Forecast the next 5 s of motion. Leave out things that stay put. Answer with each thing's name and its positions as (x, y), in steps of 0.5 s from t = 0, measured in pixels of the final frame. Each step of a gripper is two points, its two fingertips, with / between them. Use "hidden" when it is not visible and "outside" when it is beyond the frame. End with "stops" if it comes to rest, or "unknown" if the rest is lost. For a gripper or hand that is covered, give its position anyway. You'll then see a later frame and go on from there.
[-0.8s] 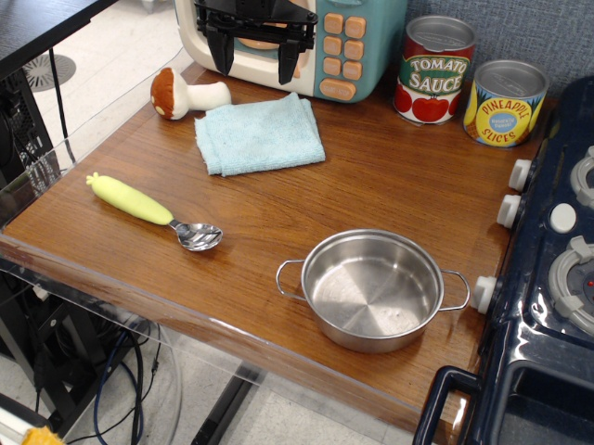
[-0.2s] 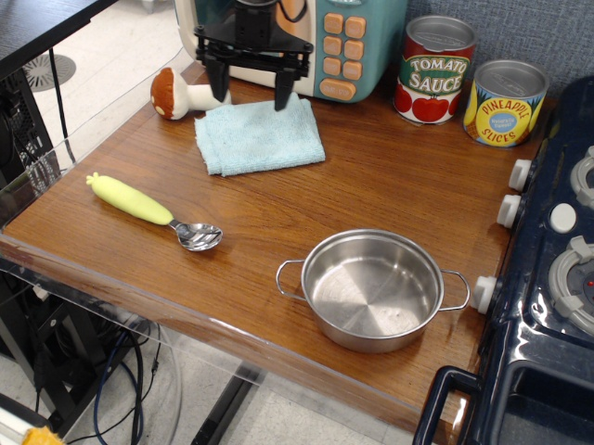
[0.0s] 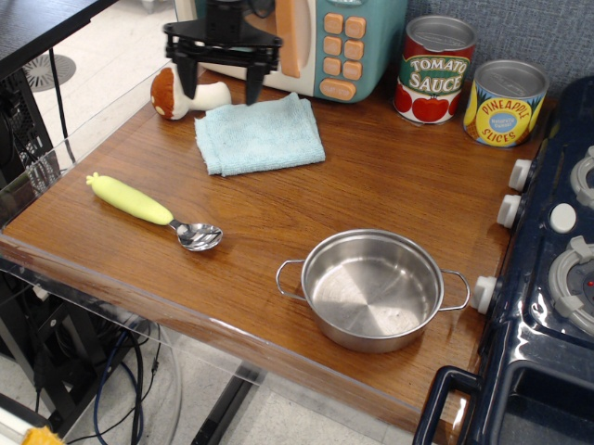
plush mushroom toy: (187, 95) (187, 95) (185, 94) (183, 93) (182, 93) (194, 83) (235, 64) (291, 96) (329, 181) (354, 241) (361, 262)
black robot gripper: (189, 98)/(251, 105) (161, 97)/(220, 99) (154, 98)/(205, 100) (160, 99)/(189, 101) (167, 99)/(183, 101) (175, 91)/(191, 92) (207, 73)/(224, 74) (251, 102)/(270, 105) (287, 181)/(306, 186) (312, 235)/(333, 244) (310, 243)/(347, 262)

